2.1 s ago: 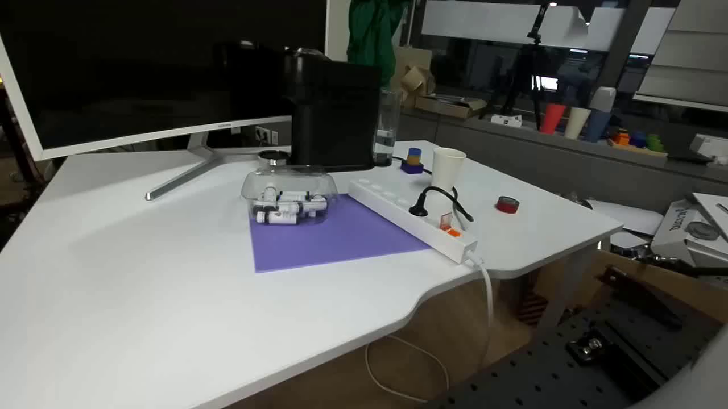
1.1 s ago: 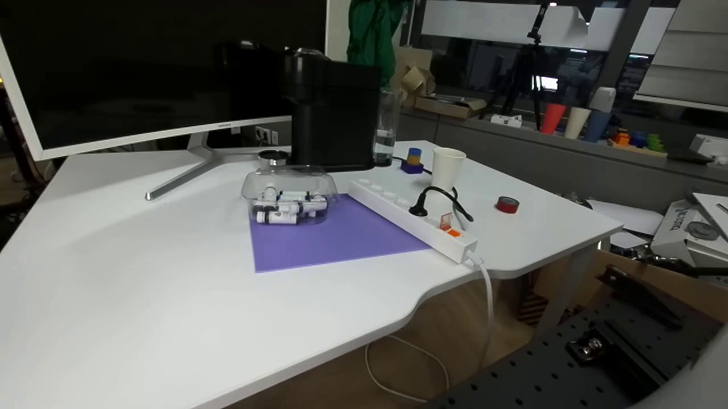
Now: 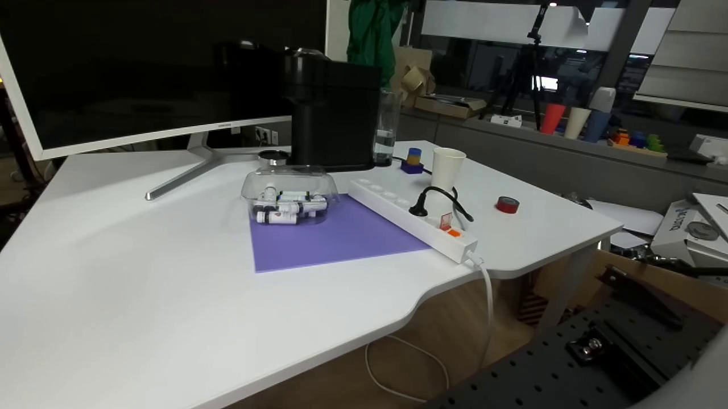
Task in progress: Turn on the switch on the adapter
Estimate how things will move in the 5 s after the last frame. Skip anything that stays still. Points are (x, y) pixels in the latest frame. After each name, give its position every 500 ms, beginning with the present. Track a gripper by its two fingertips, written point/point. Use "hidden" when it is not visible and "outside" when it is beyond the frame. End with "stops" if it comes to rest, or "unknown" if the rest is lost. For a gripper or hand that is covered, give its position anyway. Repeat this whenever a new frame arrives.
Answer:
gripper: (413, 11)/outside (444, 78)/(403, 73) (456, 123)/(446, 124) (467, 154)/(467, 154) (460, 161)/(460, 161) (473, 190)/(472, 190) (473, 214)/(473, 214) (470, 225)/(470, 225) (466, 226)/(466, 226) (460, 226)/(460, 226) (457, 230)/(457, 230)

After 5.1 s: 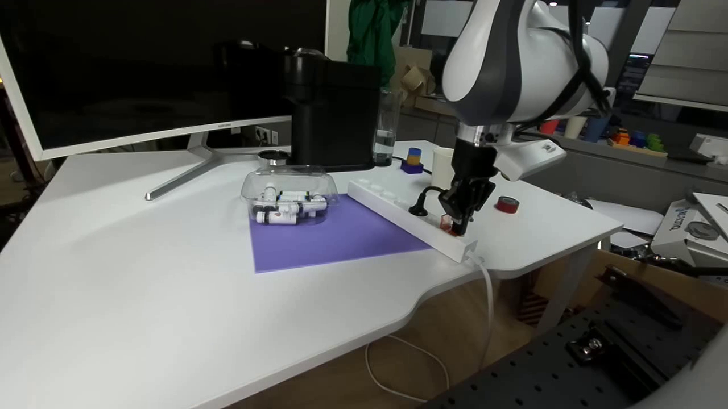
gripper: (458, 231)/(458, 231) (457, 229)/(457, 229) (454, 229)/(454, 230) (455, 230)/(454, 231) (455, 231)/(455, 231) (457, 227)/(457, 227) (470, 219)/(470, 219) (464, 218)/(463, 219) (456, 223)/(456, 223) (456, 229)/(456, 229) (454, 230)/(453, 230)

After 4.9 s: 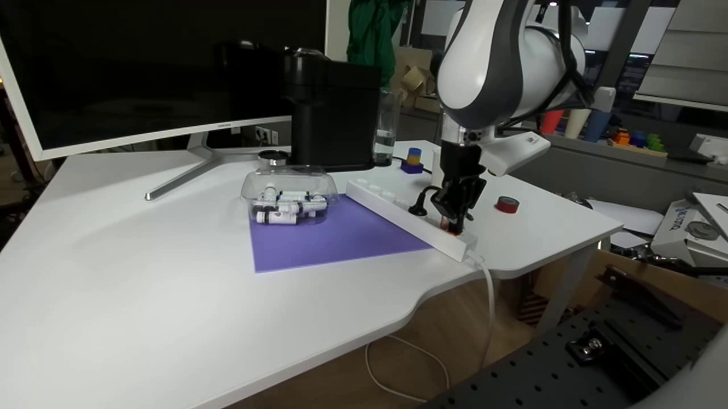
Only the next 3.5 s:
white power strip with orange switch: (409, 218) (409, 218) (411, 218) (421, 218) stops
gripper: (454, 230)/(454, 230) (452, 229)/(452, 230) (452, 228)/(452, 228) (452, 231)/(451, 231) (448, 232)/(448, 232) (448, 231)/(448, 231) (447, 206)/(447, 207) (464, 180)/(446, 188)

